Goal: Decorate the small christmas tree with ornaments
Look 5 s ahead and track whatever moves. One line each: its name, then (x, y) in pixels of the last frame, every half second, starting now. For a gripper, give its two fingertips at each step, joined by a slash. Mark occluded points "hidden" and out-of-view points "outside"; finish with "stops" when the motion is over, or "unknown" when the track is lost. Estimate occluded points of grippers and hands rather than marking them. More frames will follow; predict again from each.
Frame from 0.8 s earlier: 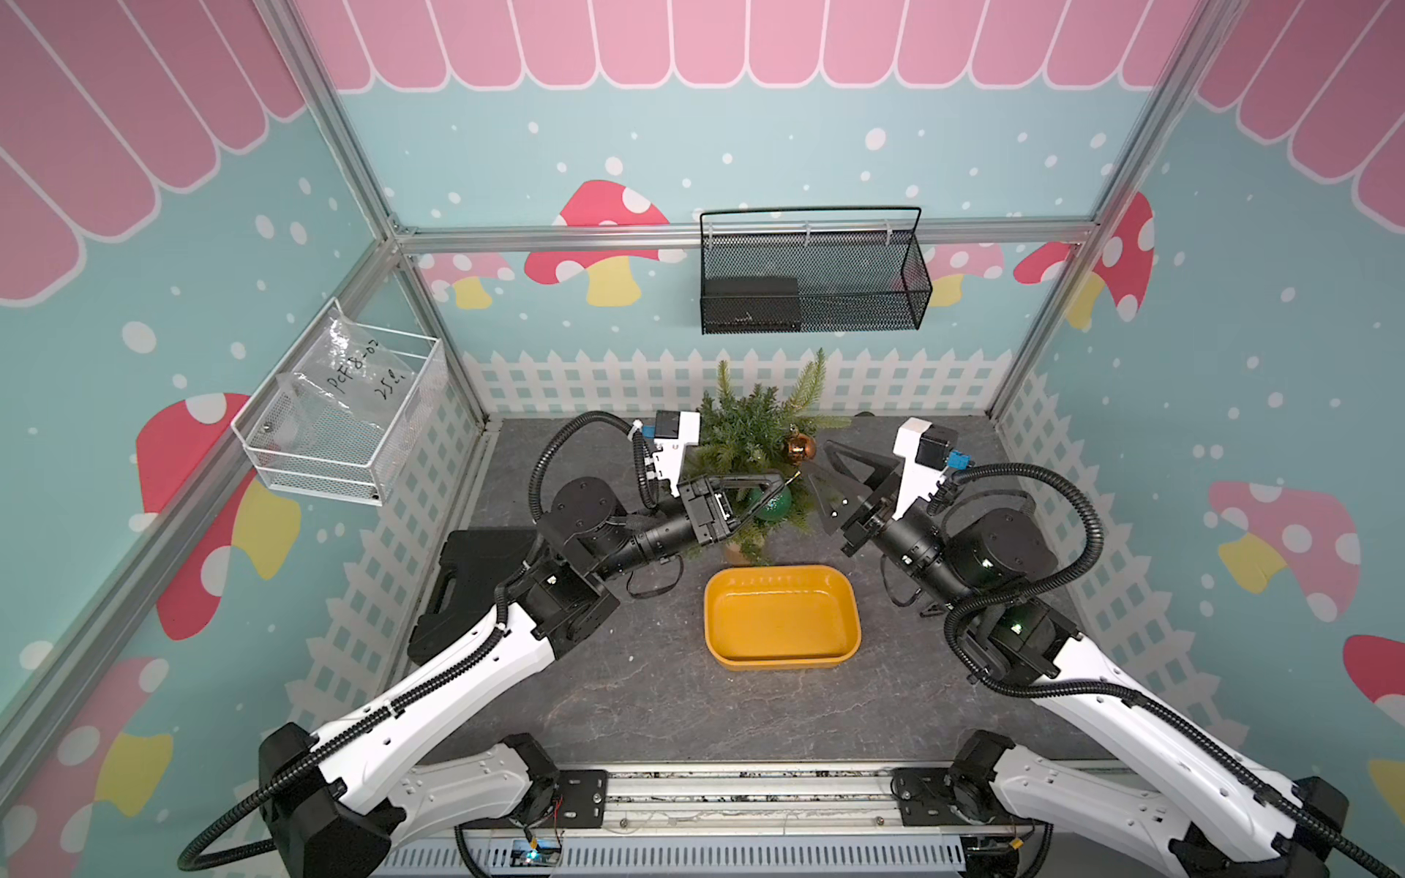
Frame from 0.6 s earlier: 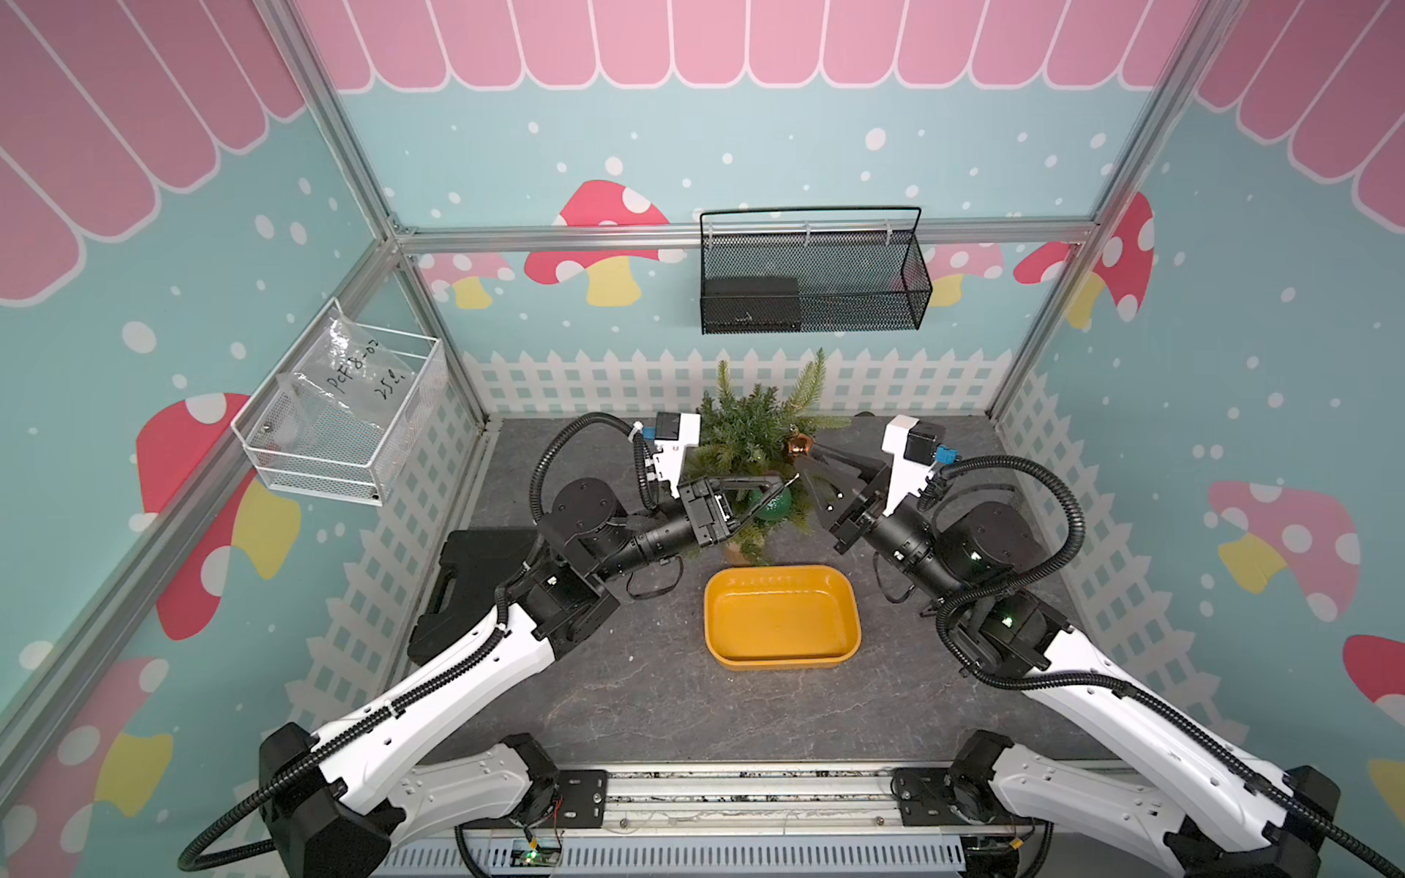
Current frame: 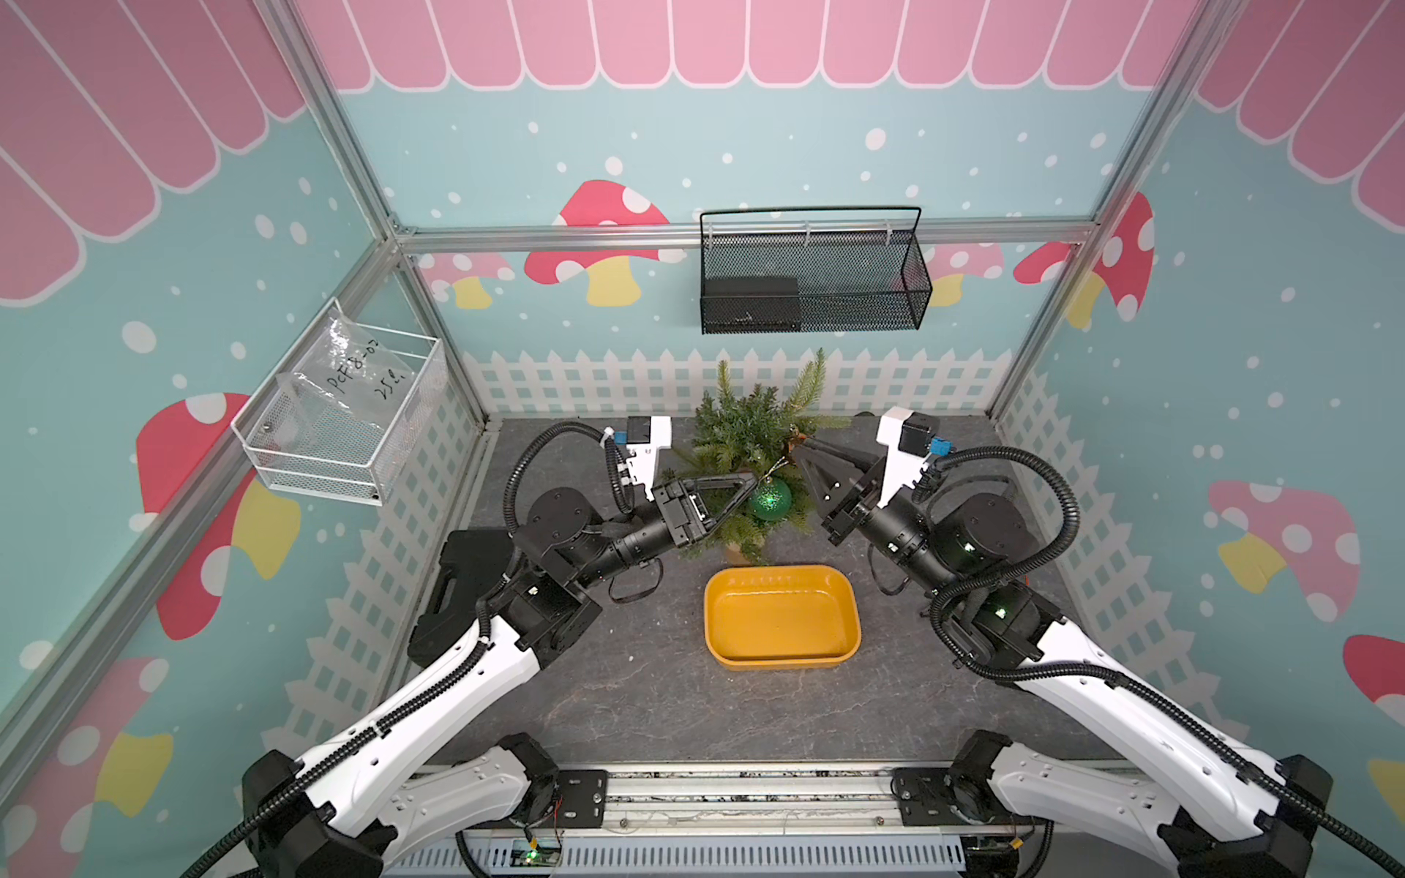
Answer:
left gripper: (753, 476)/(755, 483) (751, 474)/(753, 481) (733, 472)/(738, 479) (720, 460)/(724, 466) (708, 449)/(712, 456) (703, 444)/(708, 451) (700, 437)/(704, 444) (698, 426)/(702, 433) (703, 424)/(707, 430) (704, 432)/(709, 438) (701, 438)/(707, 445)
right gripper: (801, 439)/(790, 452) (777, 446)/(768, 457) (775, 441)/(771, 450) (749, 430)/(745, 438) (729, 421)/(724, 427) (729, 417)/(724, 424) (721, 411)/(718, 418) (721, 403)/(717, 409) stops

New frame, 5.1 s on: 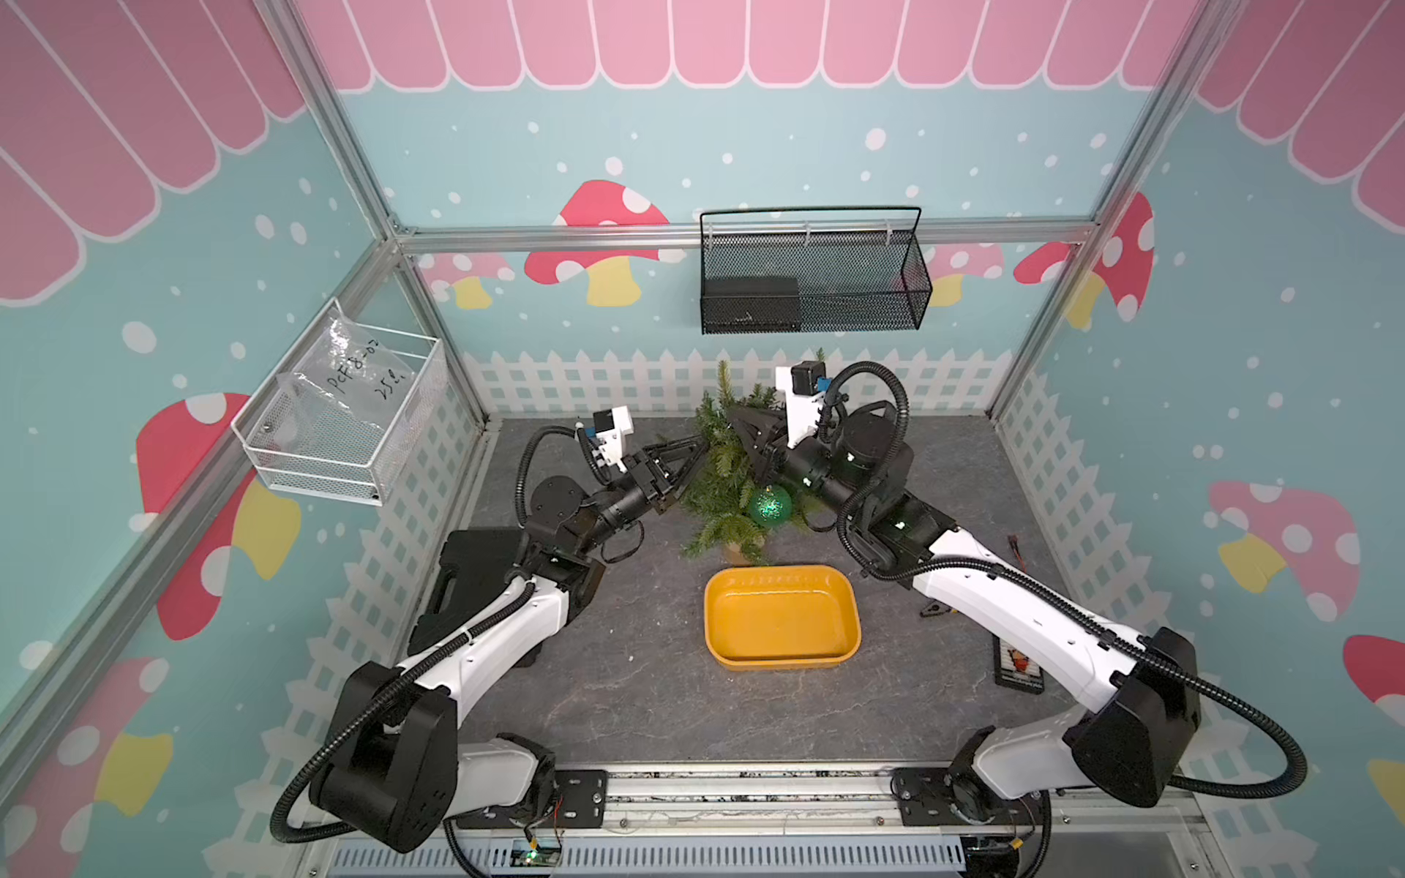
left gripper: (700, 439)/(707, 446) (696, 449)/(705, 456) (688, 456)/(696, 463) (689, 472)/(698, 480) (710, 500)/(719, 510) (718, 525)/(727, 533) (683, 553)/(688, 565) (615, 511)/(623, 535) (554, 475)/(569, 503) (554, 490)/(574, 510) (553, 494)/(575, 511)
right gripper: (729, 402)/(724, 408) (737, 402)/(731, 414) (748, 398)/(735, 413) (779, 406)/(753, 430) (832, 449)/(792, 484) (865, 496)/(810, 518) (908, 570)/(864, 544) (983, 566)/(936, 522) (1059, 579)/(983, 519) (1057, 577)/(988, 533) (1052, 564)/(988, 531)

